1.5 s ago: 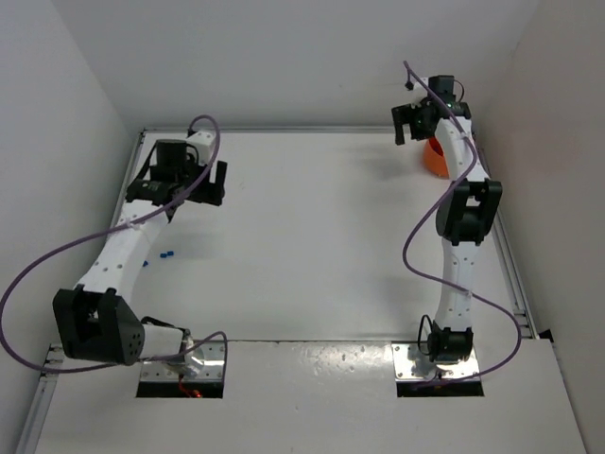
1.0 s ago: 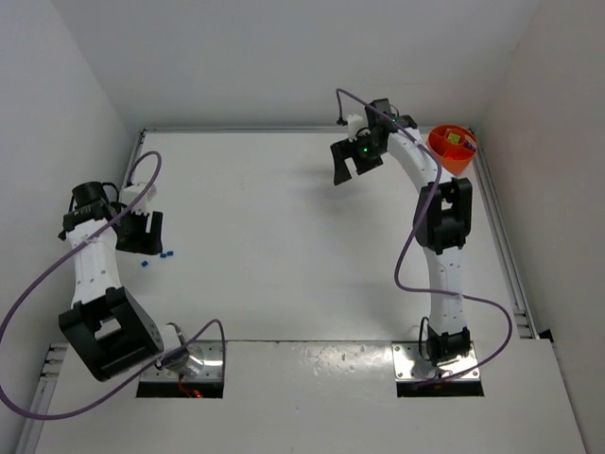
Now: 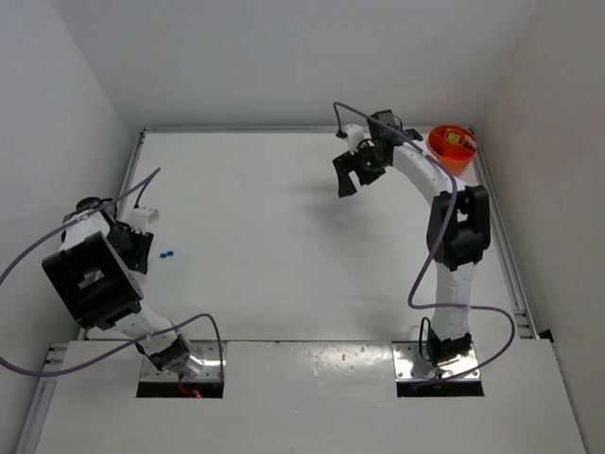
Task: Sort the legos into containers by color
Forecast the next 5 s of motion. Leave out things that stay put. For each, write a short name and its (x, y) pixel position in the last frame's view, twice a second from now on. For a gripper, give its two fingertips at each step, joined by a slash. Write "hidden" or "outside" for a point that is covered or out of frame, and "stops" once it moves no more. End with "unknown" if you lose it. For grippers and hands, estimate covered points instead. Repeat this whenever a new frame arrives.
robot's left gripper: (136, 269)/(147, 272) (139, 268)/(148, 271) (136, 259)/(145, 263) (146, 258)/(153, 262) (150, 261)/(157, 265) (155, 258)/(161, 262) (158, 257)/(162, 259) (173, 245)/(175, 246) (239, 203)/(240, 205) (277, 199)/(279, 202) (280, 195)/(281, 198)
robot's right gripper: (341, 195)/(360, 182) (341, 186)/(360, 174) (341, 184)/(360, 172) (342, 184)/(361, 172) (342, 184)/(361, 172) (342, 184)/(361, 172) (342, 185)/(360, 174) (331, 182)/(342, 176) (300, 184)/(303, 189) (279, 189)/(280, 197) (277, 195)/(278, 198)

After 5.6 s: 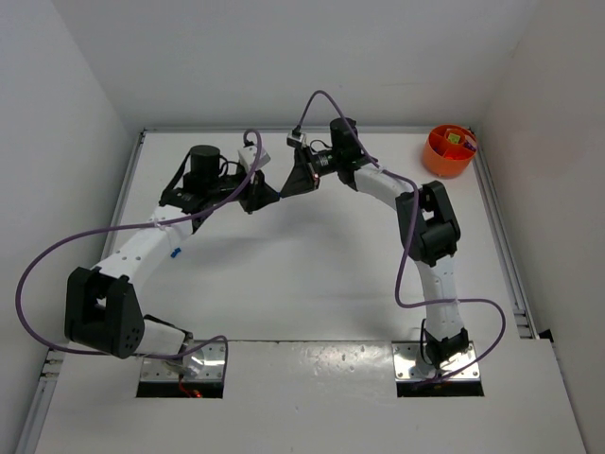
small blue lego: hidden hidden hidden hidden hidden hidden hidden (286, 199) (329, 165) hidden hidden
robot's left gripper: (279, 195)/(280, 197) (280, 194)/(281, 196) (281, 195)/(282, 197) (282, 195)/(283, 197) (282, 195)/(284, 198) (284, 195)/(285, 197) (284, 195)/(290, 206) (269, 194)/(285, 222) (259, 193)/(280, 212) (256, 189)/(280, 205) (246, 182)/(274, 192)
robot's right gripper: (279, 196)/(280, 196) (278, 196)/(278, 198) (279, 196)/(279, 199) (279, 195)/(279, 199) (280, 195)/(280, 199) (280, 195)/(280, 199) (280, 198)/(280, 200) (289, 195)/(289, 196) (341, 156)/(341, 156) (413, 130)/(414, 130) (439, 140)/(440, 140)

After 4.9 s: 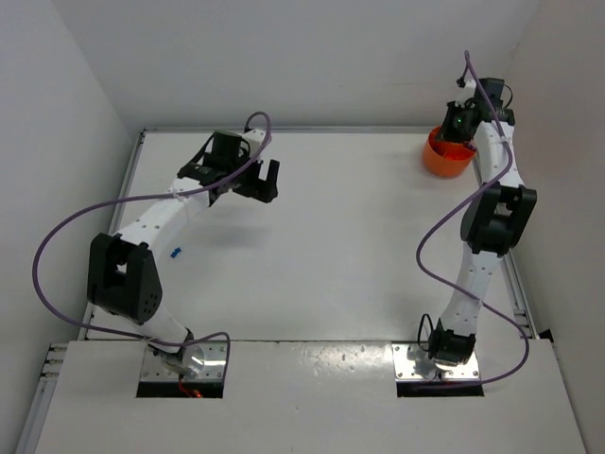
robot's left gripper: (249, 182)/(276, 193) (240, 179)/(269, 189) (235, 180)/(264, 190) (187, 188)/(209, 194) (158, 245)/(179, 251) (165, 255)/(176, 259) (168, 254)/(177, 257) (174, 254)/(176, 254) (228, 200)/(229, 201) (258, 209)/(258, 209) (269, 217)/(270, 217)
robot's right gripper: (437, 138)/(437, 139) (441, 141)/(442, 141) (437, 140)/(443, 140) (421, 139)/(428, 139) (349, 169)/(360, 165) (345, 176)/(361, 171) (343, 175)/(358, 169) (341, 179)/(355, 173) (315, 205)/(325, 191) (283, 196)/(286, 179) (275, 221)/(271, 202)

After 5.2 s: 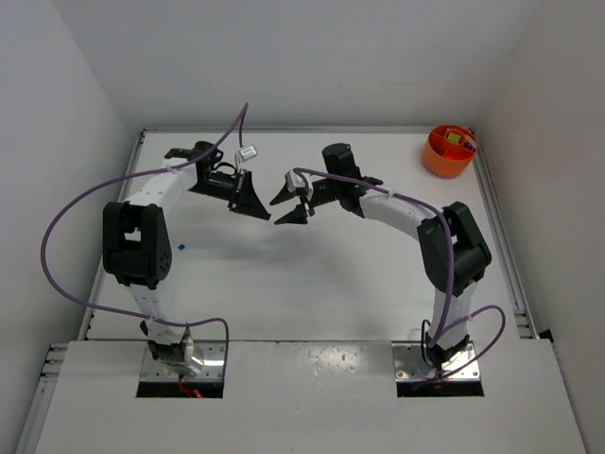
robot's left gripper: (270, 217)/(270, 217) (269, 214)/(269, 214) (265, 209)/(266, 208) (258, 207)/(260, 205) (227, 180)/(250, 186) (196, 182)/(223, 174) (196, 177)/(225, 170) (202, 176)/(230, 173) (200, 185)/(226, 184) (178, 229)/(191, 231) (178, 244)/(188, 248)
robot's right gripper: (274, 222)/(269, 206) (267, 219)/(263, 206) (263, 209)/(263, 208) (270, 208)/(270, 207) (350, 150)/(351, 149) (419, 135)/(420, 135) (437, 148)/(438, 148) (440, 149)/(445, 148) (434, 142)/(443, 141) (404, 139)/(413, 138) (393, 145)/(412, 141)

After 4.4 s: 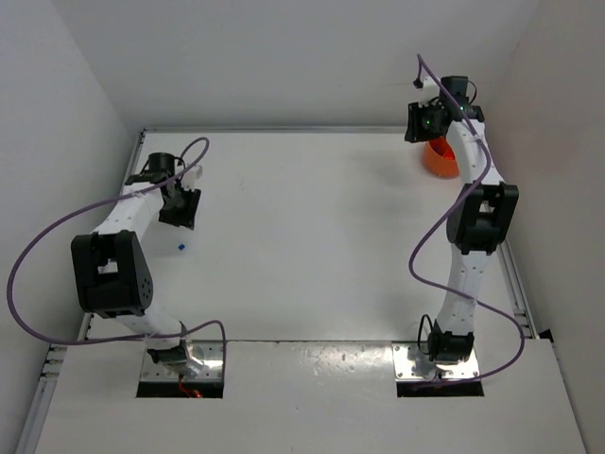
robot's left gripper: (180, 225)/(193, 227) (178, 243)/(187, 247) (182, 246)/(185, 247) (222, 209)/(224, 209) (256, 192)/(257, 191) (263, 198)/(263, 197) (263, 196)/(263, 196) (263, 197)/(264, 195) (264, 199)/(266, 194) (239, 193)/(247, 189) (230, 187)/(246, 188)
robot's right gripper: (408, 139)/(416, 137) (394, 145)/(413, 140) (387, 147)/(405, 142) (337, 182)/(346, 177) (284, 203)/(291, 185) (262, 202)/(266, 181) (259, 205)/(261, 188) (259, 201)/(260, 194) (260, 199)/(261, 194) (327, 164)/(330, 161) (414, 140)/(419, 139)

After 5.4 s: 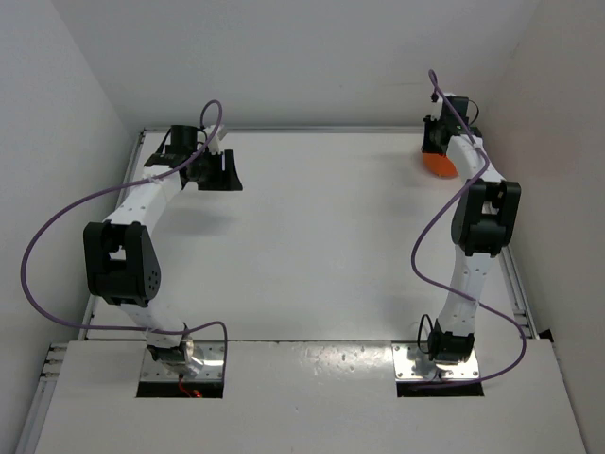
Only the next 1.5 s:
robot's left gripper: (226, 187)/(242, 187) (224, 184)/(242, 185) (218, 185)/(245, 186) (212, 183)/(237, 184)
robot's right gripper: (426, 148)/(430, 148) (442, 140)/(446, 140) (432, 142)/(448, 144) (419, 132)/(444, 130)

